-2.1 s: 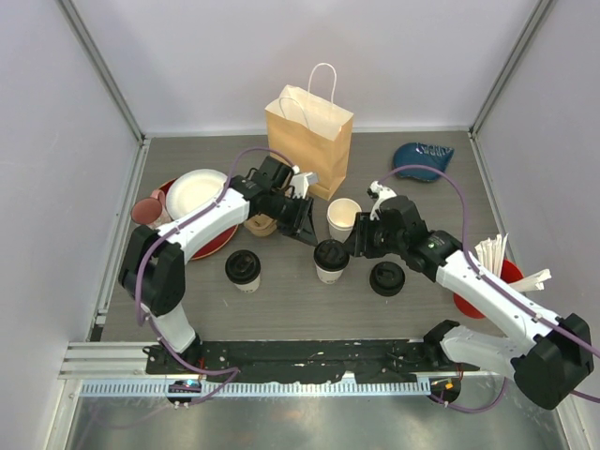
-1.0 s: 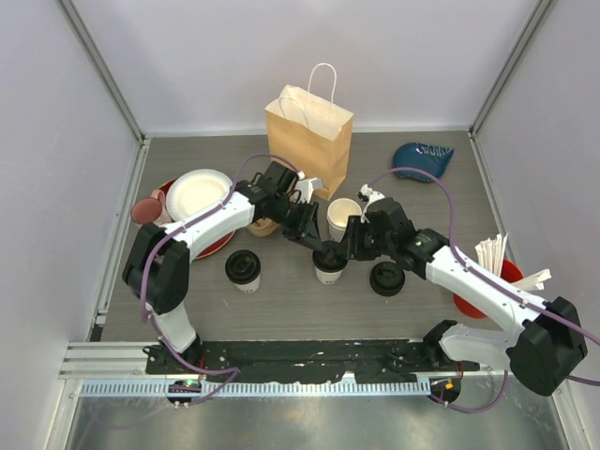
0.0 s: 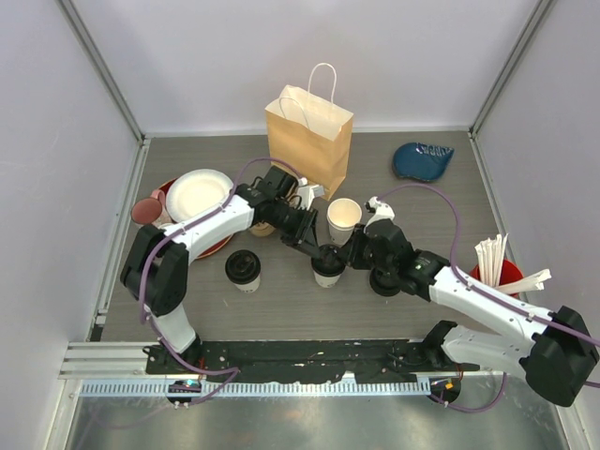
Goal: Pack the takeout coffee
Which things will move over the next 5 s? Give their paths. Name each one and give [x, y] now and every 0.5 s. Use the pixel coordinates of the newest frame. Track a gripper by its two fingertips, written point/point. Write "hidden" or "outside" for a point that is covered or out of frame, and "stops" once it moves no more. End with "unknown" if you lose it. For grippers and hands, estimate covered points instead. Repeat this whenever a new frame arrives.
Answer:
robot's left gripper: [316, 256]/[320, 256] [314, 244]/[319, 247] [311, 242]/[319, 248] [307, 226]/[314, 236] [300, 237]/[294, 253] [313, 259]/[304, 273] [317, 255]/[311, 266] [314, 257]/[306, 270] [314, 256]/[305, 270] [312, 258]/[303, 269] [310, 262]/[303, 271]
robot's right gripper: [338, 255]/[341, 255] [330, 258]/[335, 258] [328, 259]/[343, 259] [331, 243]/[350, 242] [329, 240]/[342, 238] [332, 239]/[343, 237] [329, 243]/[336, 241] [327, 248]/[333, 246] stops

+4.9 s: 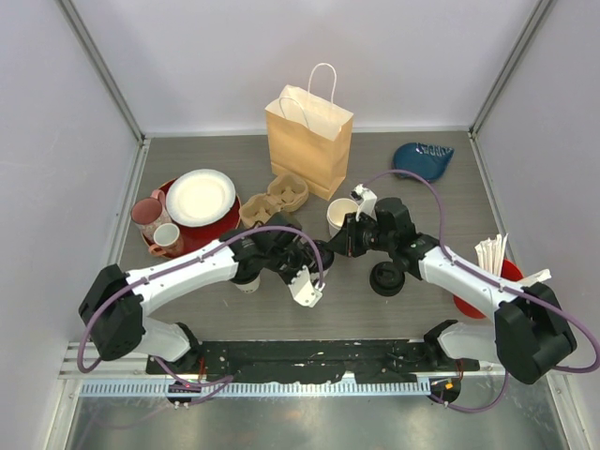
robot's left gripper: [310, 262]/[303, 271] [311, 264]/[304, 272] [313, 262]/[306, 272] [313, 260]/[300, 280] [310, 255]/[298, 284] [287, 220]/[294, 255] [230, 191]/[255, 207] [220, 205]/[244, 213] [227, 217]/[250, 227] [228, 248]/[249, 270] [230, 256]/[250, 279]
robot's right gripper: [327, 247]/[329, 247] [329, 247]/[330, 247] [330, 246]/[331, 246] [330, 250]/[331, 250] [330, 251]/[331, 250] [328, 251]/[337, 248] [323, 219]/[340, 211] [310, 157]/[331, 139] [311, 173]/[328, 152] [301, 255]/[315, 227] [308, 268]/[322, 245]

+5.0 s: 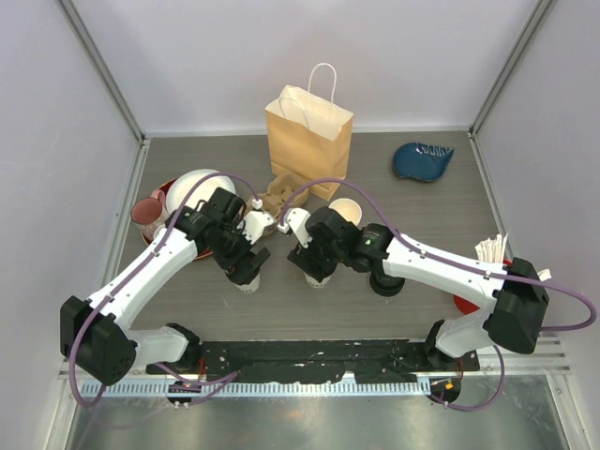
white coffee cup with black lid: [319, 266] [320, 263] [325, 263] [339, 258] [359, 252] [377, 242] [380, 238] stops
white coffee cup with black lid: [244, 271] [242, 271] [243, 270] [237, 263] [228, 253] [222, 247] [223, 248] [226, 256] stops
brown paper bag with handles: [309, 141] [309, 141] [309, 141] [309, 141] [309, 141] [309, 141] [309, 141] [309, 141] [309, 141] [310, 143] [320, 111]
robot's left gripper: [230, 257]/[250, 280] [233, 251]/[250, 272] [239, 258]/[254, 283] [223, 241]/[240, 265] [218, 232]/[235, 256] [220, 233]/[237, 256] [218, 234]/[235, 258] [214, 242]/[233, 269] [213, 215]/[237, 242] [209, 207]/[236, 231] [210, 208]/[236, 232]
robot's right gripper: [308, 269]/[322, 245] [312, 268]/[325, 249] [317, 268]/[329, 251] [329, 258]/[345, 245] [357, 248]/[376, 240] [368, 236]/[388, 230] [363, 233]/[390, 225] [361, 226]/[389, 215] [335, 168]/[361, 149] [305, 148]/[316, 133] [319, 121]/[319, 121]

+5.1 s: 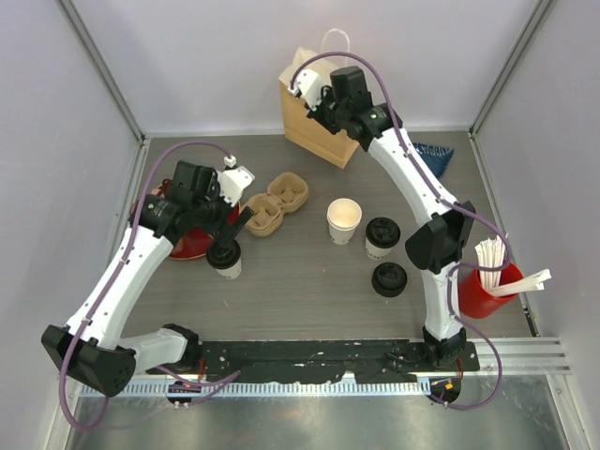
brown paper bag with handles: [321, 108] [316, 86] [325, 194] [332, 238] [319, 276] [309, 275] [309, 268] stops
robot's left gripper: [209, 208]/[236, 233] [196, 194]/[228, 211] [197, 179]/[229, 190] [205, 179]/[234, 190] [223, 183]/[246, 195] [234, 188]/[251, 198] [244, 188]/[258, 195] [255, 198]/[259, 201] [257, 201]/[258, 202] [257, 199]/[258, 199] [258, 193]/[258, 193]
robot's right gripper: [321, 116]/[321, 115] [344, 114]/[344, 114] [340, 210]/[340, 210] [344, 244]/[345, 243] [331, 289]/[331, 288] [325, 291]/[324, 290] [328, 298]/[325, 278] [336, 290]/[335, 267] stops

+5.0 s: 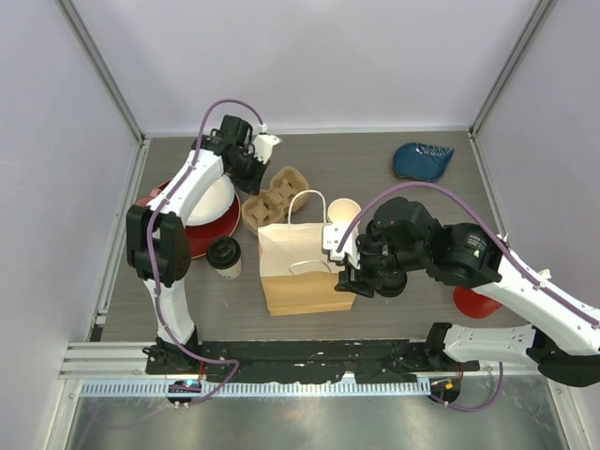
brown pulp cup carrier: [275, 199] [272, 196] [267, 191] [264, 183] [263, 168] [265, 162] [267, 156] [274, 150] [289, 142] [317, 133] [322, 195]
robot's left gripper: [258, 193]/[258, 193] [257, 189]/[257, 189] [255, 184]/[255, 184] [254, 174]/[254, 174] [253, 161]/[253, 161] [254, 149]/[254, 149] [255, 145]/[256, 145] [260, 147]/[260, 147] [248, 133]/[271, 152] [256, 164]/[274, 190] [278, 215]/[286, 234]
robot's right gripper: [336, 288]/[336, 265] [336, 284]/[336, 260] [321, 244]/[327, 218] [280, 156]/[301, 136] [296, 127]/[325, 108] [279, 160]/[296, 140] [270, 160]/[283, 144] [269, 153]/[274, 146] [286, 141]/[288, 139] [327, 123]/[330, 121] [336, 190]/[339, 189]

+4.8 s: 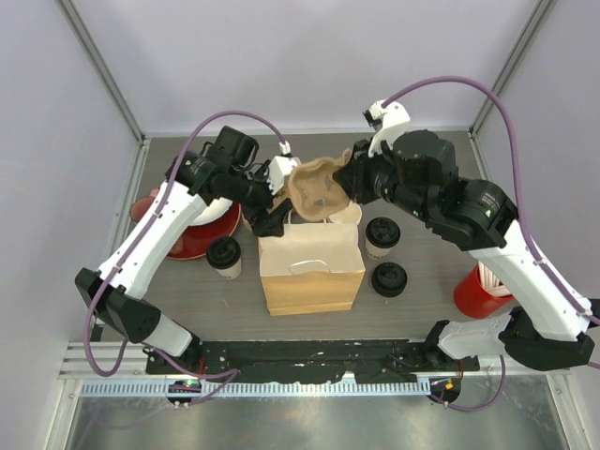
brown pulp cup carrier: [322, 187] [324, 215] [309, 233] [306, 235] [299, 246] [297, 249] [297, 254] [305, 270] [305, 274] hidden [309, 277]
robot's left gripper: [274, 208]/[284, 234] [282, 229]/[283, 229] [280, 237]/[281, 237] [280, 237]/[280, 238] [278, 239]/[278, 239] [277, 239]/[277, 239] [274, 234]/[274, 234] [278, 230]/[278, 230] [282, 231]/[283, 231] [281, 225]/[281, 225] [282, 223]/[282, 223]
robot's right gripper: [336, 174]/[339, 173] [336, 203]/[338, 202] [321, 228]/[323, 228] [328, 241]/[331, 240] [309, 236]/[312, 235] [307, 236]/[310, 235] [308, 251]/[311, 250] [313, 273]/[316, 272] [309, 271]/[311, 270] [310, 280]/[313, 279] [317, 285]/[319, 283]

